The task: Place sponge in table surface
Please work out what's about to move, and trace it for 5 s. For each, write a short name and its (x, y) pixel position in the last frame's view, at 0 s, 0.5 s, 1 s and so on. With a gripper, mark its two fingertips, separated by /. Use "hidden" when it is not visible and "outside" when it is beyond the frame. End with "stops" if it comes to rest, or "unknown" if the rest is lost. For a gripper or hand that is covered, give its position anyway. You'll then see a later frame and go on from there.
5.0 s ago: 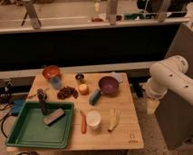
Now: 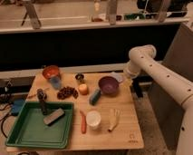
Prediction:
robot's right gripper: (123, 89)/(123, 73) (122, 88)/(122, 78) (121, 84)/(121, 83) (120, 90)/(118, 83) (107, 101)/(97, 85) (102, 101)/(86, 91) (105, 101)/(89, 91) (106, 100)/(91, 91) (106, 101)/(91, 92) stops

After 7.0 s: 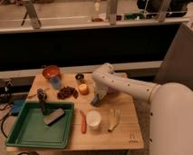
robot's right gripper: (99, 99)/(95, 97) (102, 101)/(92, 95) (105, 102)/(90, 93) (104, 102)/(90, 93) (103, 102)/(90, 94) (98, 100)/(94, 97) (97, 99)/(96, 98) stops

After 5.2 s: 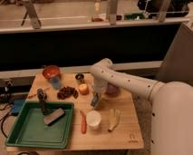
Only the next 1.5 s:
blue and green sponge: (96, 100) (96, 100) (95, 96) (94, 92)
robot's right gripper: (96, 99)/(95, 98) (96, 99)/(95, 98) (96, 95)/(95, 95) (96, 90)/(95, 90)

